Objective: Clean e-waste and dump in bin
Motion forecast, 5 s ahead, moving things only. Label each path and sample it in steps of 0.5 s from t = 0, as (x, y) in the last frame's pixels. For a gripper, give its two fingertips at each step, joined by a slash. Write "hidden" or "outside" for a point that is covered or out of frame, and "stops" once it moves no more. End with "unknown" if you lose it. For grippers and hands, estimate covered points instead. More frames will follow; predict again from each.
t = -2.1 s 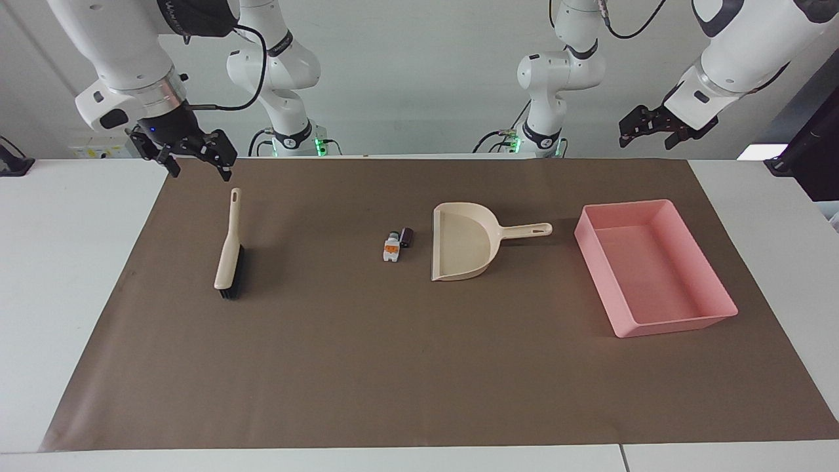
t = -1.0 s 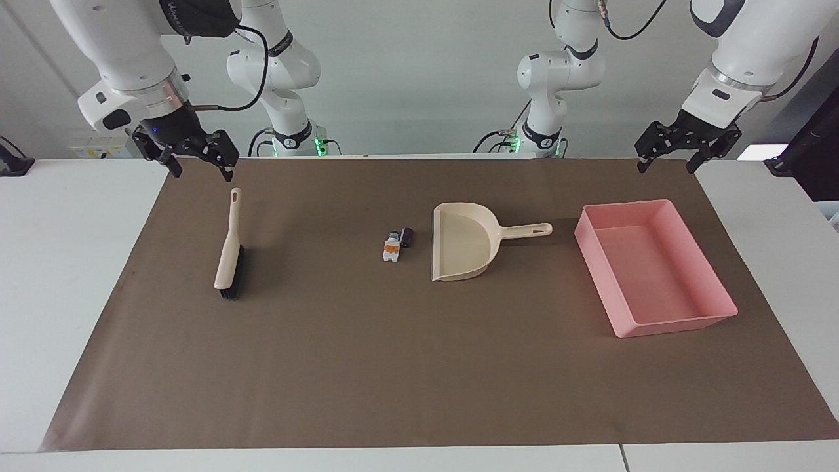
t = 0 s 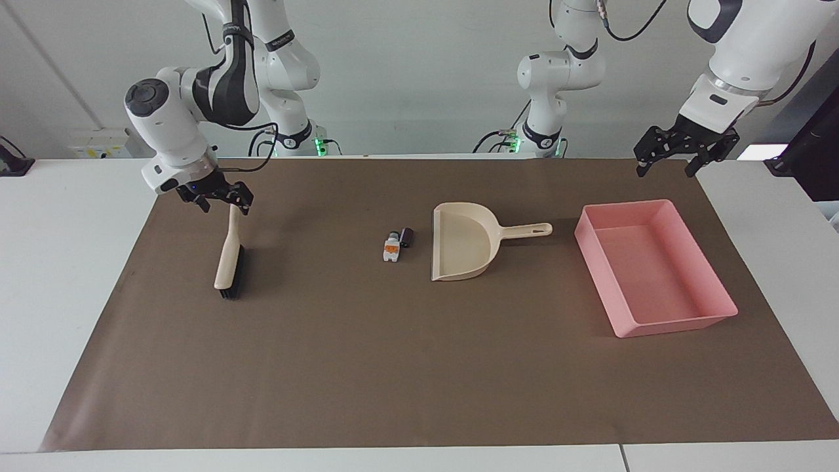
beige hand brush: (231, 249) (231, 249) (230, 249) (227, 249) (253, 245) (314, 232) (346, 227) (351, 227) (356, 226) (364, 223) (379, 219)
robot's left gripper: (642, 173)/(688, 173) (641, 173)/(686, 173) (641, 173)/(686, 173) (640, 173)/(686, 173) (637, 178)/(683, 180) (568, 176)/(605, 200) (525, 211)/(540, 239) (516, 222)/(525, 248) (512, 226)/(519, 244) (514, 229)/(517, 239) (514, 223)/(517, 234)
robot's right gripper: (209, 209)/(245, 212) (212, 218)/(247, 220) (218, 219)/(247, 221) (231, 219)/(241, 220) (239, 212)/(249, 212) (310, 198)/(320, 199) (345, 192)/(355, 192) (347, 194)/(357, 194) (352, 193)/(362, 193) (357, 192)/(366, 192) (367, 188)/(376, 188)

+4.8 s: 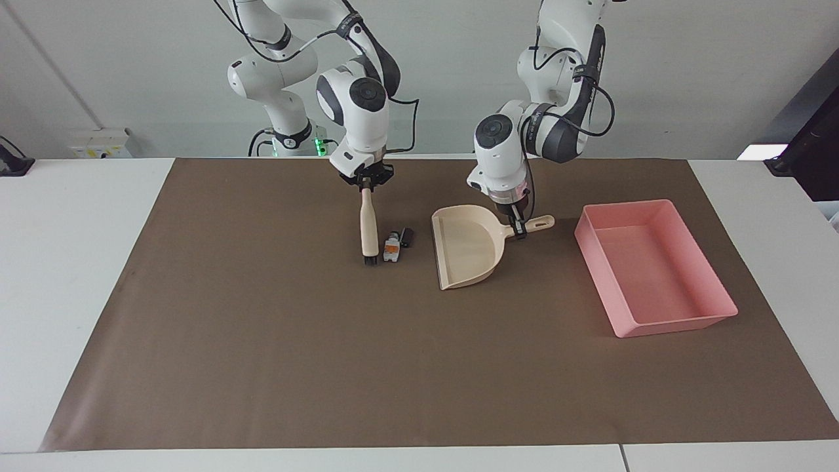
beige hand brush: (368, 222) (391, 216) (436, 199) (432, 193) (353, 204) (258, 226) (213, 246) (204, 254) (204, 254) (203, 254) (210, 249)
beige dustpan: (475, 243) (470, 234) (470, 232) (471, 232) (471, 232) (471, 235) (487, 238) (508, 238) (536, 233) (583, 218) (639, 212)
white, orange and green electronic part: (392, 246) (410, 240) (454, 229) (465, 223) (465, 222) (464, 225) (482, 228) (503, 227) (529, 221) (571, 205) (625, 198)
small black cylindrical component: (406, 237) (422, 229) (454, 211) (459, 207) (459, 207) (459, 210) (476, 213) (496, 213) (520, 208) (560, 193) (611, 183)
robot's left gripper: (516, 228)/(519, 238) (510, 220)/(512, 230) (511, 219)/(514, 229) (512, 219)/(514, 229) (512, 218)/(514, 229) (511, 219)/(514, 230) (525, 224)/(527, 235) (550, 221)/(553, 232) (577, 215)/(581, 227) (631, 197)/(637, 209) (691, 189)/(699, 201)
robot's right gripper: (362, 190)/(371, 190) (379, 187)/(387, 186) (422, 167)/(431, 164) (426, 165)/(435, 162) (352, 167)/(362, 167) (255, 181)/(266, 181) (207, 214)/(217, 214) (209, 218)/(219, 218) stops

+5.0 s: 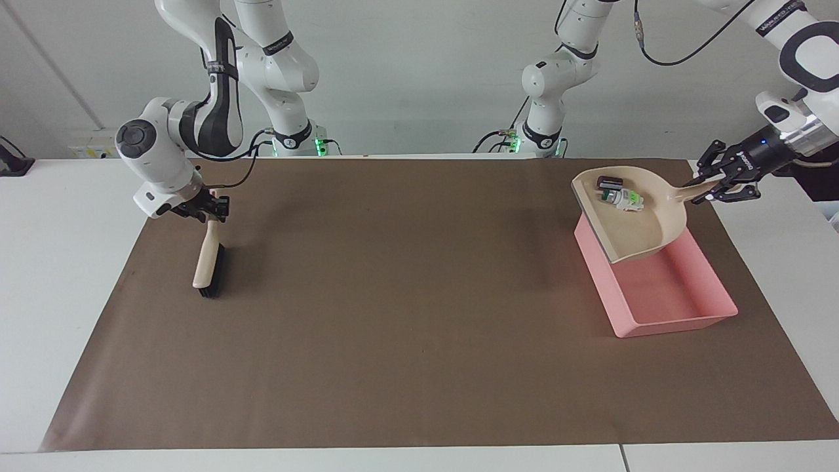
beige dustpan: (637, 211) (691, 227) (721, 232) (739, 226) (746, 221) (736, 221) (701, 225) (647, 226) (617, 223) (564, 228) (511, 245)
white, orange and green electronic part: (623, 198) (675, 214) (708, 220) (679, 237) (644, 255) (624, 265) (624, 265) hidden (624, 265) stops
small black cylindrical component: (610, 182) (660, 201) (691, 207) (659, 232) (637, 246) (636, 246) (638, 246) hidden (637, 246) stops
robot's left gripper: (689, 189)/(697, 201) (744, 199)/(754, 211) (776, 202)/(785, 214) (795, 191)/(806, 204) (797, 171)/(810, 182) (789, 172)/(801, 184) (757, 184)/(767, 196) (694, 190)/(700, 204) (672, 191)/(678, 204) (611, 196)/(614, 209) (546, 222)/(549, 234)
robot's right gripper: (204, 221)/(223, 220) (184, 221)/(223, 218) (167, 208)/(215, 206) (167, 181)/(212, 187) (165, 179)/(209, 187) (164, 179)/(209, 186) (165, 175)/(210, 184) (164, 171)/(209, 179) (165, 172)/(212, 178) stops

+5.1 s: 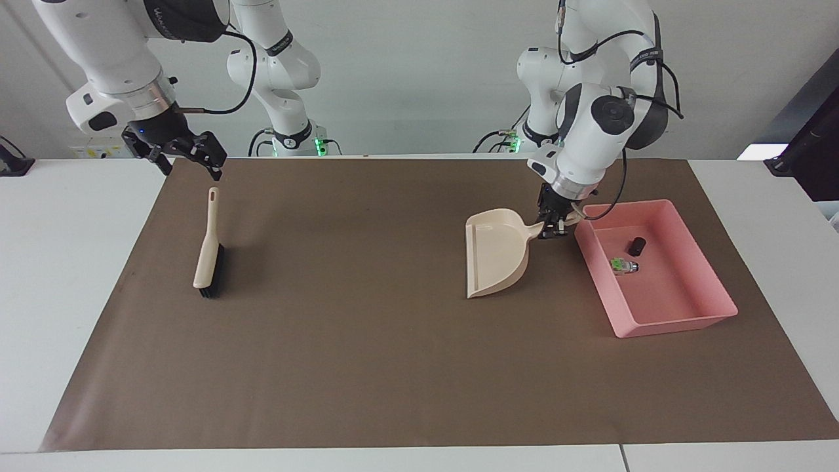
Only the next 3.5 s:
beige dustpan: (502, 250) (476, 256) (463, 267) stops
robot's left gripper: (538, 226)/(541, 238) (517, 240)/(521, 251) (508, 239)/(516, 255) (523, 220)/(549, 245) (584, 220)/(623, 229) (643, 194)/(688, 195) (672, 166)/(717, 164) (672, 165)/(716, 163)

